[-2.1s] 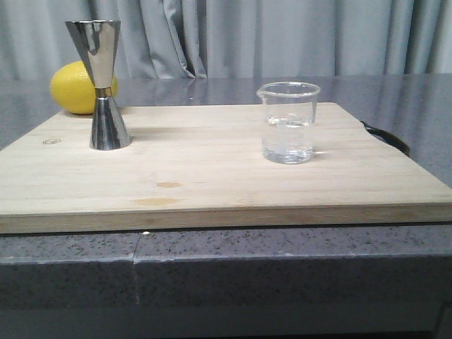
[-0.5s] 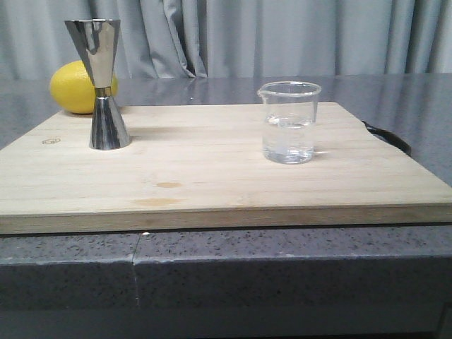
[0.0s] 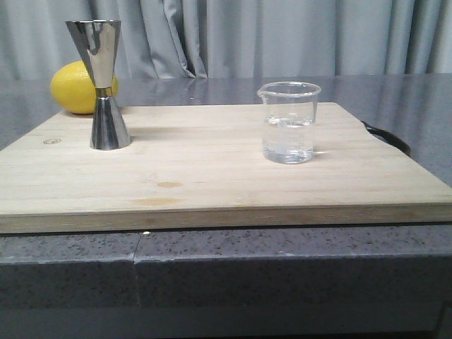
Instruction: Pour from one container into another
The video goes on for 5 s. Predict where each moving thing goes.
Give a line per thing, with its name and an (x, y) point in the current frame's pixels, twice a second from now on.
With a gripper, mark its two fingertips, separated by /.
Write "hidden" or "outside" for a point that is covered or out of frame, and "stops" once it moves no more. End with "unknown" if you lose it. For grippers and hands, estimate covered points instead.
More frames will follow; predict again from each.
robot's left gripper: outside outside outside outside outside outside outside (8, 73)/(28, 73) (72, 103)/(81, 105) (97, 104)/(107, 105) (125, 82)/(134, 86)

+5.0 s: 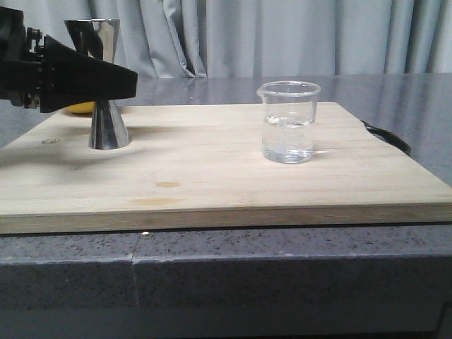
steel double-cone jigger: (100, 84) (101, 83) (101, 83) (105, 54) (107, 45) stops
robot's left gripper: (125, 82)/(134, 86) (127, 81)/(132, 83) (128, 80)/(132, 82) (131, 54)/(135, 54) (132, 43)/(136, 42) stops
robot's right gripper: outside outside outside outside outside outside outside (328, 21)/(384, 17) (340, 91)/(399, 82) (337, 105)/(397, 98) (287, 112)/(345, 100)

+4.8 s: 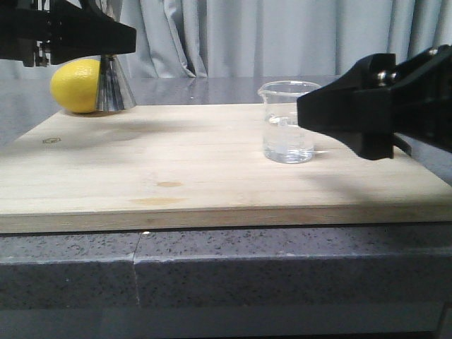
small clear glass beaker: (289, 122) (289, 122) (289, 122) (289, 122) (291, 81) hidden hidden hidden hidden hidden hidden
robot's right gripper: (305, 109)/(364, 100) (257, 126)/(313, 110) (238, 126)/(291, 110) (249, 125)/(282, 116) (249, 65)/(284, 62) outside outside outside outside outside outside

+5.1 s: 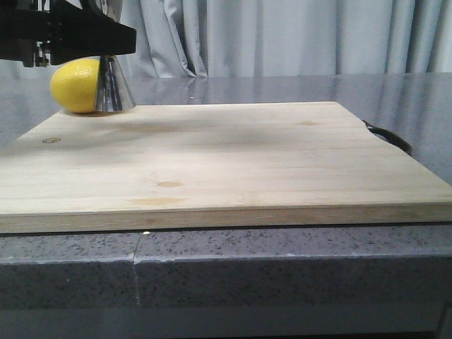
small clear glass beaker: hidden hidden hidden hidden hidden hidden hidden (352, 23) (336, 65) (327, 94) (325, 100)
robot's right gripper: outside outside outside outside outside outside outside (320, 23)/(351, 21) (307, 67)/(334, 64) (295, 105)/(320, 99) (288, 105)/(325, 96)

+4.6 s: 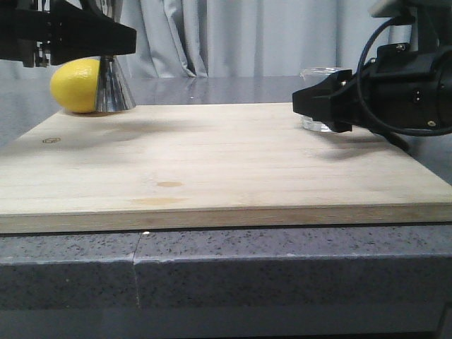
steel double-cone jigger: (107, 46) (107, 46) (107, 46) (107, 46) (112, 47) (155, 51) (168, 68) (169, 79) stops
robot's left gripper: (132, 44)/(136, 43) (132, 44)/(136, 43) (132, 44)/(136, 43) (132, 44)/(136, 43) (139, 45)/(143, 44) (187, 29)/(191, 28) (193, 66)/(198, 65) (195, 88)/(199, 89) (192, 86)/(204, 89) (118, 67)/(132, 79) outside
robot's right gripper: (294, 105)/(319, 99) (288, 101)/(330, 91) (393, 104)/outside outside outside outside outside outside outside outside outside

